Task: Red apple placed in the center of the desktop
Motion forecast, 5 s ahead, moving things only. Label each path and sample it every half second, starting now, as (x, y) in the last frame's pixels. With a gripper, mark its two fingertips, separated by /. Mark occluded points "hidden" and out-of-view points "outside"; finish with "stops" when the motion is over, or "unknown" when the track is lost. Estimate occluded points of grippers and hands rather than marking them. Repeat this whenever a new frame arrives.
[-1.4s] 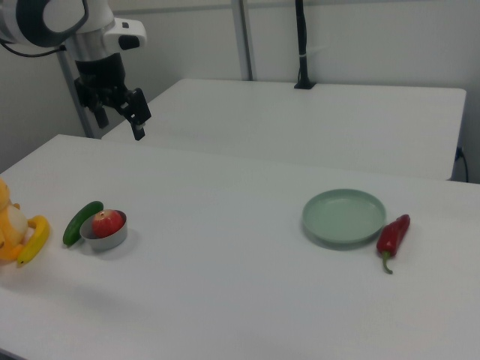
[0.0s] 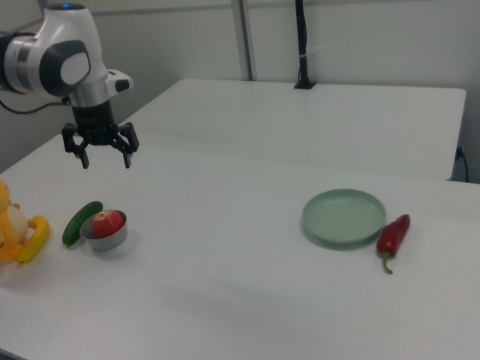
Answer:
red apple: (107, 226) (107, 226) (107, 226) (107, 226) (107, 226) (107, 225) (107, 222) (107, 200) (107, 177) (138, 177) (171, 178)
gripper: (128, 166)/(90, 167) (127, 188)/(91, 194) (124, 207)/(89, 213) (124, 216)/(90, 223) (125, 219)/(92, 226) (122, 221)/(97, 226) (122, 220)/(97, 226) (117, 202)/(91, 208) (118, 173)/(91, 178) (136, 171)/(109, 175) (182, 174)/(155, 177)

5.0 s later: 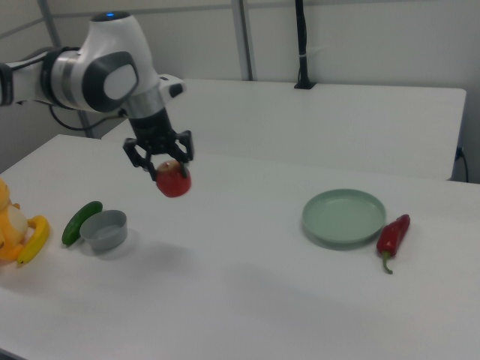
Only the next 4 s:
red apple: (173, 178) (191, 211) (208, 244) (211, 250) stops
gripper: (185, 175)/(158, 179) (218, 213)/(190, 215) (224, 244)/(197, 245) (226, 248)/(200, 249) (230, 253)/(193, 254) (231, 247)/(194, 248) (212, 185)/(171, 186) (153, 151)/(117, 144) (147, 145)/(114, 138)

